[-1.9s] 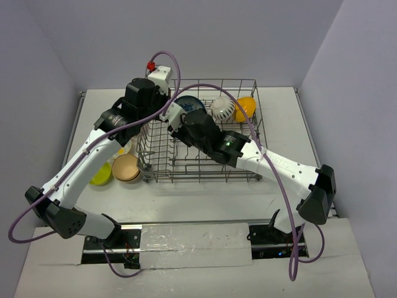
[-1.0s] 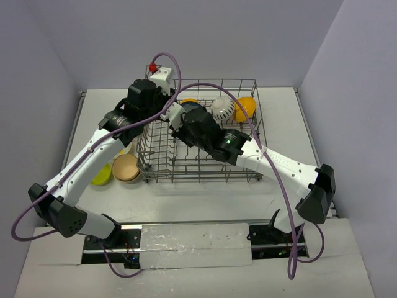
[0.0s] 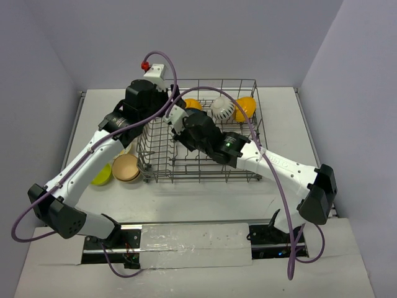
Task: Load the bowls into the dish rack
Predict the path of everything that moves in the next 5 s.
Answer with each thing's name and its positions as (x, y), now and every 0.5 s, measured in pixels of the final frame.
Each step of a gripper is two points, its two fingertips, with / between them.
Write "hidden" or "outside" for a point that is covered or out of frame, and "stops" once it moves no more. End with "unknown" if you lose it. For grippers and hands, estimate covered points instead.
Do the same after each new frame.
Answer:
blue and white floral bowl: (193, 123) (202, 128) (229, 117) (218, 118) (197, 134) (187, 134) (182, 134) (180, 135) (180, 136) (182, 138) (184, 144)
robot's left gripper: (167, 101)/(185, 103) (151, 85)/(173, 83) (135, 112)/(154, 110) (140, 134)/(149, 134) (143, 134)/(143, 134) stops
robot's right gripper: (182, 135)/(183, 134) (190, 142)/(191, 141) (219, 130)/(220, 129) (212, 118)/(213, 118) (196, 133)/(197, 133) (186, 131)/(186, 131) (180, 131)/(180, 131) (175, 132)/(176, 132) (179, 134)/(179, 134) (180, 135)/(181, 135) (183, 142)/(187, 144)

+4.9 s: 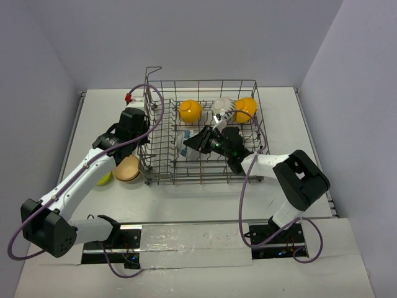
robot's left gripper: (144, 134)/(144, 134) (144, 134)/(144, 134) (144, 134)/(144, 134) (144, 134)/(144, 134) (143, 133)/(148, 134) (137, 131)/(159, 132) (107, 103)/(133, 99) (97, 138)/(117, 126) (100, 163)/(118, 150) (104, 171)/(121, 161) (107, 172)/(120, 165)
robot's right gripper: (184, 142)/(186, 143) (180, 139)/(189, 141) (183, 146)/(193, 149) (187, 144)/(198, 145) (203, 128)/(216, 127) (205, 140)/(219, 138) (205, 146)/(218, 143) (205, 150)/(217, 147) (206, 150)/(219, 146) (208, 149)/(220, 144) (209, 148)/(222, 143)

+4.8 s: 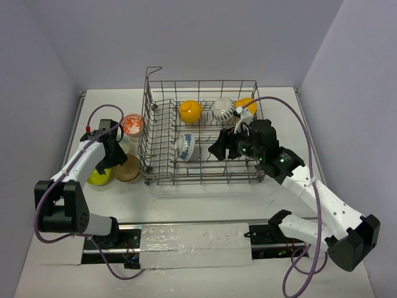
yellow and teal patterned bowl: (118, 147) (118, 147) (117, 145) (116, 144) (116, 143) (116, 143) (116, 143) (115, 144) (114, 145) (112, 146) (108, 140)
robot's left gripper: (106, 173)/(120, 165) (108, 168)/(120, 162) (111, 168)/(120, 164) (111, 161)/(119, 158) (104, 153)/(117, 147) (94, 150)/(107, 144) (99, 155)/(110, 150) (102, 153)/(106, 151) (100, 152)/(103, 150) (100, 149)/(100, 148) (95, 143)/(95, 142)

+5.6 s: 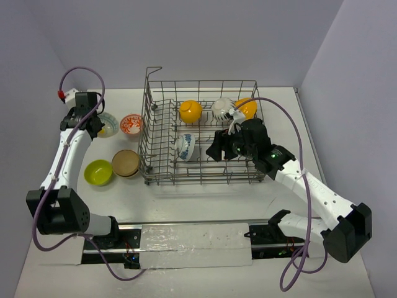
yellow and teal patterned bowl: (105, 125) (113, 89) (152, 77) (180, 92) (186, 96) (191, 98) (192, 100) (188, 106) (187, 107) (189, 108) (191, 111)
robot's left gripper: (91, 130)/(92, 129) (97, 96)/(97, 96) (137, 80)/(137, 80) (166, 92)/(167, 92) (170, 94)/(171, 94) (174, 96)/(174, 97) (175, 99)/(175, 99) (175, 98)/(176, 98) (176, 98)/(176, 98) (179, 98)/(183, 98) (182, 95)/(196, 95)
robot's right gripper: (206, 151)/(219, 147) (201, 153)/(212, 148) (198, 154)/(208, 145) (193, 132)/(213, 115) (182, 125)/(198, 107) (179, 123)/(193, 107) (181, 119)/(187, 111) (179, 117)/(179, 117) (179, 118)/(179, 118) (181, 117)/(181, 117) (182, 121)/(182, 121)

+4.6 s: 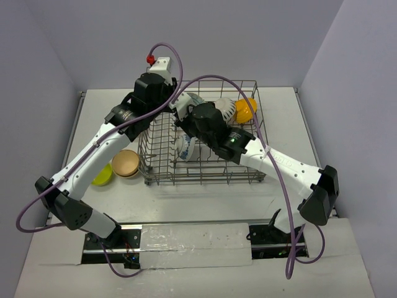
yellow and teal patterned bowl: (189, 108) (191, 112) (195, 119) (201, 125) (207, 129) (212, 133) (211, 133) stops
robot's left gripper: (180, 97)/(184, 98) (182, 95)/(196, 95) (179, 93)/(197, 92) (164, 84)/(183, 81) (138, 107)/(156, 106) (139, 123)/(142, 123) (142, 123)/(142, 123) stops
robot's right gripper: (181, 117)/(181, 117) (182, 121)/(182, 121) (185, 129)/(185, 129) (201, 134)/(201, 134) (211, 139)/(211, 139) (209, 137)/(209, 137) (212, 139)/(212, 139) (215, 132)/(215, 132) stops

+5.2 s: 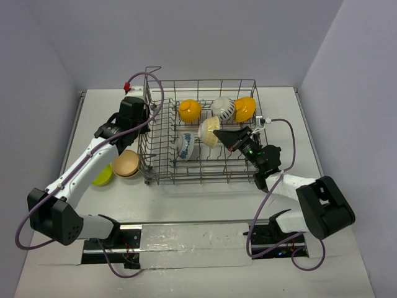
yellow and teal patterned bowl: (209, 132) (208, 135) (207, 138) (208, 141) (208, 144) stops
robot's left gripper: (143, 122)/(143, 122) (143, 122)/(143, 122) (143, 122)/(143, 122) (143, 122)/(143, 122) (143, 122)/(143, 122) (143, 122)/(144, 122) (144, 122)/(144, 122) (144, 122)/(144, 122) (144, 122)/(144, 122) (133, 125)/(148, 125) (124, 109)/(142, 107)
robot's right gripper: (215, 130)/(215, 130) (211, 134)/(211, 134) (211, 135)/(211, 135) (210, 136)/(212, 137) (209, 138)/(214, 140) (206, 136)/(213, 141) (208, 137)/(217, 143) (214, 135)/(225, 141) (222, 128)/(233, 133) (225, 125)/(237, 127) (222, 129)/(234, 130)

